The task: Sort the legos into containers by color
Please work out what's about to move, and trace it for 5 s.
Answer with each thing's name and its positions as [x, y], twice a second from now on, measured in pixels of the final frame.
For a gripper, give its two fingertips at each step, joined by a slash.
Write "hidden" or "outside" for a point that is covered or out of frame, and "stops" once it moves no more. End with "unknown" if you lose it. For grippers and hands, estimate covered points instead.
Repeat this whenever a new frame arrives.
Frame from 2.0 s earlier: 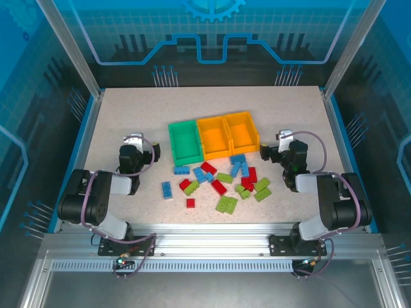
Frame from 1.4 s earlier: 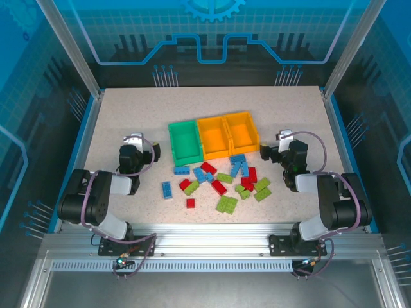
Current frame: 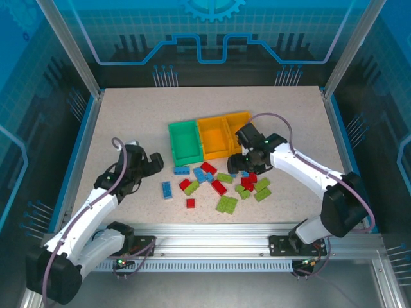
long blue lego brick: [236, 169] [236, 169] [235, 169] [235, 164] [238, 152] [247, 131] [243, 134] [237, 141] stops
robot's left gripper: [134, 167]/[156, 159] [138, 177]/[160, 169] [139, 178]/[161, 170] [140, 179]/[162, 171] [144, 180]/[166, 174] [161, 179]/[184, 179] [177, 191]/[200, 185] [178, 197]/[198, 185] [179, 193]/[198, 181] [183, 191]/[201, 179] [180, 194]/[197, 183]
robot's right gripper: [233, 169]/[250, 168] [228, 172]/[242, 172] [229, 172]/[238, 172] [232, 172]/[236, 172] [232, 153]/[235, 153] [243, 134]/[246, 134] [239, 136]/[245, 136] [233, 136]/[249, 136] [235, 137]/[252, 136] [238, 141]/[255, 140] [240, 141]/[257, 141]

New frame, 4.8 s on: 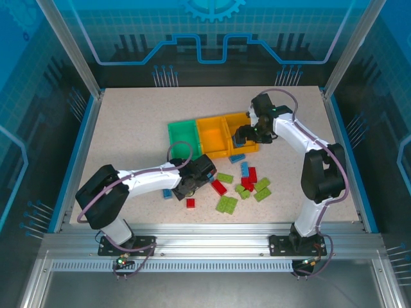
long green lego brick: [191, 188] [191, 189] [191, 189] hidden hidden [182, 137] [186, 144] [189, 149] stops
robot's left gripper: [183, 192]/[200, 180] [181, 193]/[197, 183] [183, 192]/[195, 184] [180, 188]/[193, 179] [164, 149]/[177, 140] [174, 138]/[188, 131] [173, 141]/[191, 131] [167, 140]/[186, 129] [161, 151]/[180, 140] [152, 168]/[172, 157] [151, 180]/[172, 170]
robot's right gripper: [239, 141]/[257, 141] [240, 141]/[257, 141] [241, 142]/[258, 142] [243, 146]/[261, 145] [241, 163]/[257, 161] [241, 187]/[253, 184] [241, 197]/[253, 194] [241, 199]/[251, 196] [240, 197]/[246, 194] [213, 166]/[219, 164] [182, 146]/[188, 146]

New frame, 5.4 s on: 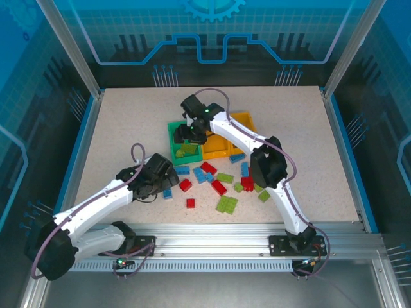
long blue lego brick: [167, 190] [167, 190] [168, 186] [169, 182] [194, 164] [219, 147] [243, 129] [242, 133] stops
robot's left gripper: [150, 188]/[172, 178] [153, 193]/[172, 184] [159, 193]/[173, 187] [164, 182]/[171, 179] [201, 127]/[209, 124] [230, 128]/[237, 127] [240, 128]/[249, 127] [234, 130]/[252, 128] [215, 125]/[237, 123] [195, 143]/[218, 141] [179, 155]/[202, 152]
robot's right gripper: [178, 143]/[190, 144] [176, 142]/[191, 142] [226, 136]/[243, 139] [251, 148]/[267, 151] [258, 174]/[275, 177] [260, 186]/[277, 191] [260, 189]/[276, 194] [257, 191]/[272, 197] [257, 194]/[272, 200] [263, 196]/[271, 200] [261, 189]/[267, 191]

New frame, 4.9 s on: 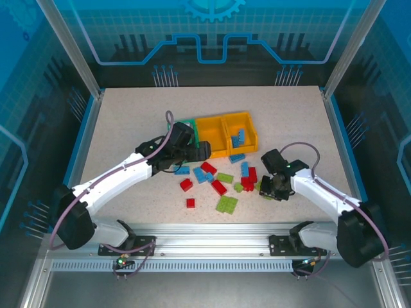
long green lego brick: [269, 192] hidden [189, 144] [188, 147] hidden [187, 149] [187, 149] [187, 149] hidden [187, 149] [187, 149]
small red lego brick: [186, 185] [186, 185] [186, 185] [186, 185] [186, 185] [186, 185] [186, 185] hidden hidden hidden [215, 142]
robot's left gripper: [183, 152]/[206, 149] [161, 171]/[183, 165] [153, 185]/[175, 178] [159, 186]/[182, 182] [175, 178]/[194, 183] [180, 179]/[194, 185] [180, 182]/[192, 188] [183, 184]/[190, 188] [188, 178]/[194, 181] [209, 137]/[216, 138] [208, 141]/[223, 141]
robot's right gripper: [264, 193]/[270, 195] [216, 155]/[222, 155] [183, 145]/[189, 145] [179, 147]/[191, 147] [186, 142]/[202, 142] [218, 147]/[234, 150] [236, 146]/[252, 150] [244, 148]/[259, 153] [250, 160]/[266, 164] [247, 182]/[263, 183] [239, 188]/[255, 186]

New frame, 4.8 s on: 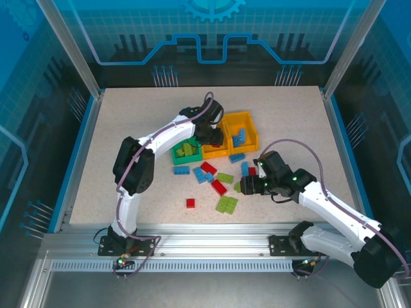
small red lego brick: [215, 142] hidden [213, 130] [213, 130] [213, 130] [213, 130] [213, 130] hidden hidden [213, 130] [213, 130]
small red lego brick: [191, 203] [191, 203] [191, 203] [191, 203] [191, 203] [191, 204] hidden [213, 139] [210, 145] stops
robot's left gripper: [212, 142]/[218, 143] [200, 137]/[222, 136] [173, 167]/[196, 166] [177, 194]/[199, 194] [181, 202]/[197, 203] [189, 201]/[196, 202] [198, 172]/[205, 172] [208, 136]/[215, 135] [206, 137]/[223, 137] [196, 139]/[218, 138] [181, 155]/[204, 154]
robot's right gripper: [244, 186]/[259, 185] [233, 187]/[248, 183] [232, 180]/[248, 177] [247, 171]/[264, 172] [252, 173]/[270, 174] [258, 175]/[275, 178] [262, 183]/[278, 188] [260, 185]/[275, 192] [263, 182]/[276, 191] [261, 179]/[274, 189] [262, 180]/[272, 187]

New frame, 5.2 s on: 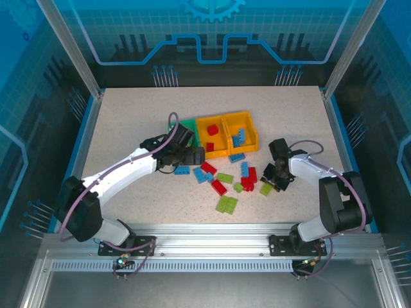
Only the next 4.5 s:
long green lego brick: [268, 187] [231, 161] [193, 134] [184, 135] [178, 137] [178, 137] [178, 137] [178, 137] [178, 137] hidden
robot's left gripper: [176, 157]/[199, 156] [158, 164]/[181, 162] [147, 180]/[170, 173] [149, 183]/[171, 176] [158, 179]/[180, 174] [170, 171]/[191, 168] [173, 170]/[192, 169] [175, 169]/[189, 168] [177, 165]/[191, 164] [217, 128]/[231, 127]
robot's right gripper: [265, 182]/[271, 186] [251, 153]/[257, 156] [188, 129]/[194, 130] [179, 130]/[187, 132] [176, 132]/[192, 135] [227, 143]/[246, 147] [262, 153]/[282, 160] [268, 155]/[288, 163] [268, 168]/[286, 176] [259, 183]/[276, 190]

